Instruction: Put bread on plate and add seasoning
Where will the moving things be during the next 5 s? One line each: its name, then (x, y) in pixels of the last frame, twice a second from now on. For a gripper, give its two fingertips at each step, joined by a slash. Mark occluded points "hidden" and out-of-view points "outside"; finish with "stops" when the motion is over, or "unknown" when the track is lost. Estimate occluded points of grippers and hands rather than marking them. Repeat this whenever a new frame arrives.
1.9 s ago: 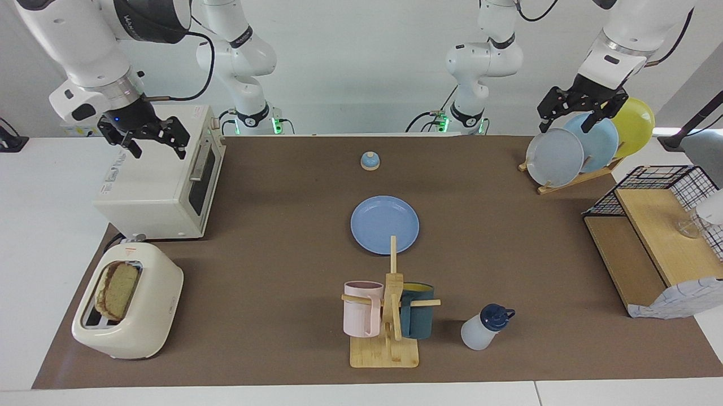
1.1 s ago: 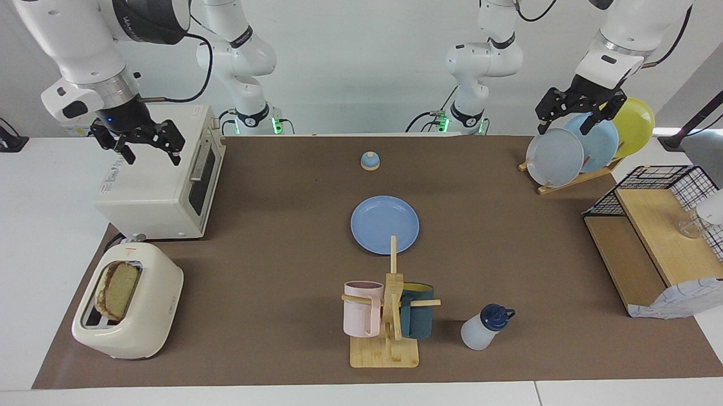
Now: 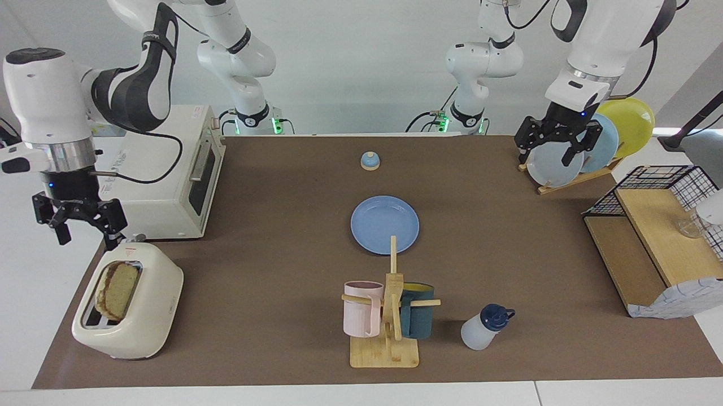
slice of bread: (117, 292) (117, 292) (117, 292) (117, 290) (133, 254) (198, 207) (298, 192) (369, 212) (397, 217) (391, 217) (382, 219)
robot's left gripper: (527, 160)/(567, 162) (502, 203)/(540, 205) (465, 251)/(500, 254) (464, 283)/(498, 285) (458, 306)/(493, 305) (461, 312)/(496, 310) (461, 318)/(496, 316) (464, 325)/(499, 322) (473, 338)/(508, 333) (469, 337)/(504, 333) (478, 341)/(498, 338)
robot's right gripper: (67, 243)/(111, 249) (75, 265)/(112, 270) (95, 280)/(127, 284) (110, 285)/(117, 285) (108, 250)/(112, 250) (190, 194)/(194, 193) (295, 182)/(298, 181) (366, 202)/(369, 202) (397, 208)/(399, 207) (389, 209)/(391, 209) (368, 215)/(370, 215)

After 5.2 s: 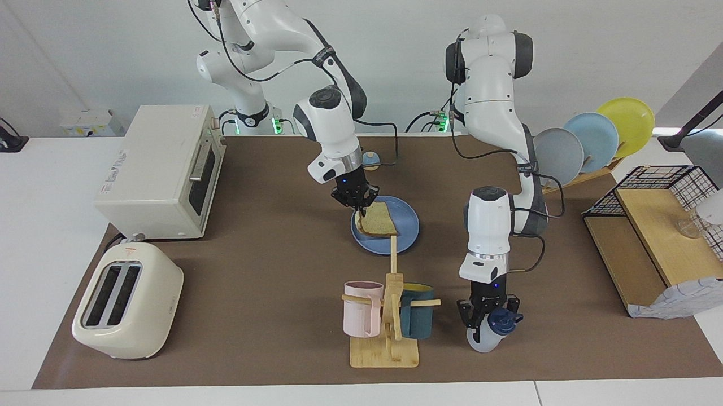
seasoning bottle with blue cap: (491, 330) (504, 330) (514, 307) (513, 227) (487, 158) (464, 132) (455, 127) stops
robot's left gripper: (481, 341)/(501, 339) (495, 341)/(512, 338) (503, 316)/(522, 316) (504, 231)/(525, 238) (482, 151)/(496, 163) (460, 132)/(469, 144) (452, 131)/(459, 143) stops
robot's right gripper: (362, 216)/(365, 216) (353, 216)/(368, 216) (336, 215)/(366, 215) (338, 210)/(369, 208) (341, 190)/(374, 189) (354, 141)/(386, 135) (407, 100)/(436, 92) (413, 107)/(435, 100) (418, 103)/(435, 98) (421, 103)/(435, 98) (426, 104)/(434, 101)

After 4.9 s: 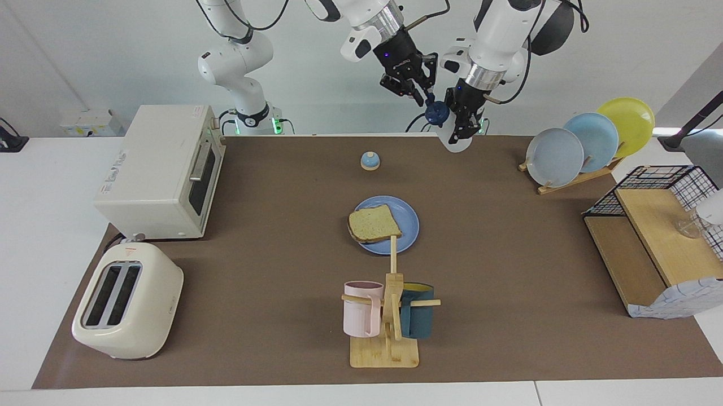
seasoning bottle with blue cap: (450, 126) (450, 126) (450, 126) (450, 127) (448, 134) (445, 151) (435, 173) (425, 189) (429, 196) (431, 198) (428, 204)
robot's left gripper: (447, 130)/(454, 142) (447, 130)/(454, 142) (450, 131)/(457, 143) (447, 130)/(453, 142) (447, 132)/(454, 144) (449, 149)/(456, 161) (442, 173)/(448, 184) (434, 190)/(438, 201) (443, 195)/(447, 205) (445, 196)/(445, 206) (429, 196)/(426, 205)
robot's right gripper: (424, 105)/(434, 101) (429, 102)/(433, 101) (436, 104)/(437, 103) (431, 113)/(441, 111) (353, 141)/(385, 138) (234, 157)/(270, 161) (172, 139)/(209, 144) (144, 146)/(181, 152) (137, 143)/(174, 149) stops

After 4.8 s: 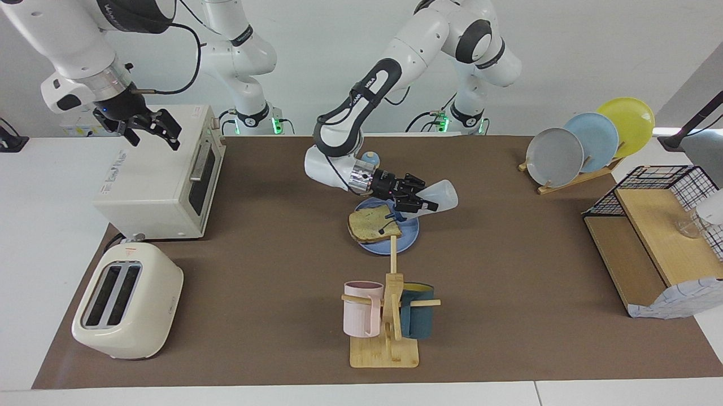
seasoning bottle with blue cap: (427, 201) (428, 208) (428, 213) (415, 209) (413, 209) (418, 211) (415, 195) (454, 200) (495, 235) (505, 283) (501, 308)
robot's left gripper: (441, 199)/(440, 208) (424, 196)/(421, 205) (452, 215)/(450, 225) (423, 205)/(418, 214) (429, 206)/(425, 215) (440, 212)/(437, 222) (424, 193)/(426, 201) (460, 192)/(476, 198) (492, 244)/(513, 250) (498, 294)/(518, 297) (491, 326)/(510, 329)

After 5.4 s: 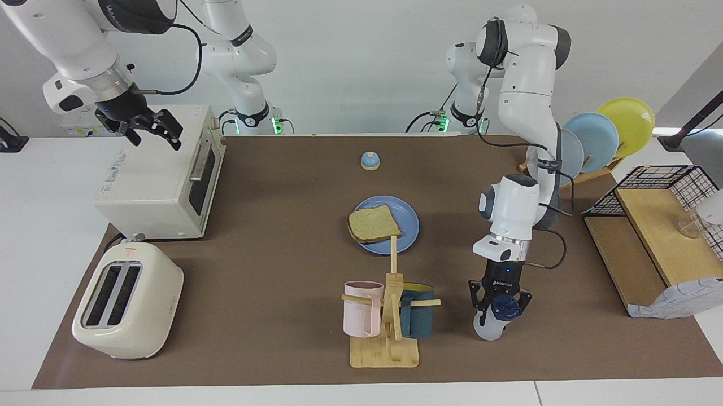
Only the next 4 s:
robot's left gripper: (488, 326)/(506, 329) (488, 325)/(506, 328) (482, 317)/(518, 322) (476, 294)/(510, 299) (458, 238)/(494, 243) (492, 187)/(533, 190) (510, 168)/(552, 170) (544, 142)/(584, 142) (533, 149)/(571, 150)

